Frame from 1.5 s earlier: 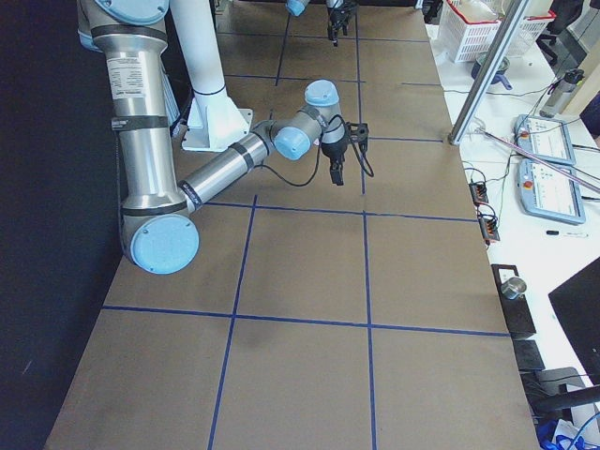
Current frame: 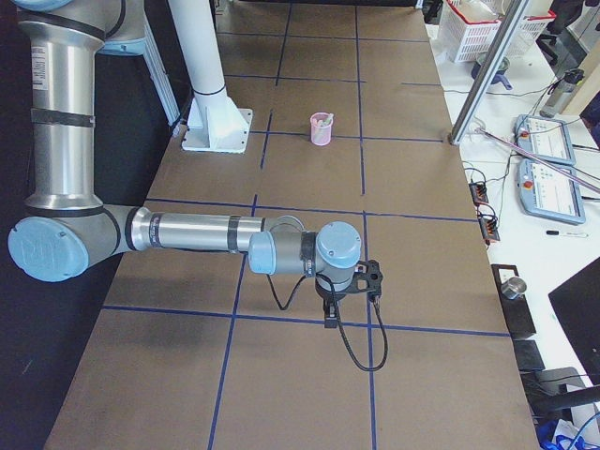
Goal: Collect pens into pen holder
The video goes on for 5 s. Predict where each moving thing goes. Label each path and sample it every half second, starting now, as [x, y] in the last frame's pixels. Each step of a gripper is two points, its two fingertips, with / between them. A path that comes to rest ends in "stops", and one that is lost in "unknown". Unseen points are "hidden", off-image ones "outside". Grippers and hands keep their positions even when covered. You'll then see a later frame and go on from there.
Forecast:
robot's right gripper: [328, 286]/[329, 320] [321, 292]/[322, 325] [302, 287]/[304, 320] [291, 278]/[292, 310] stops

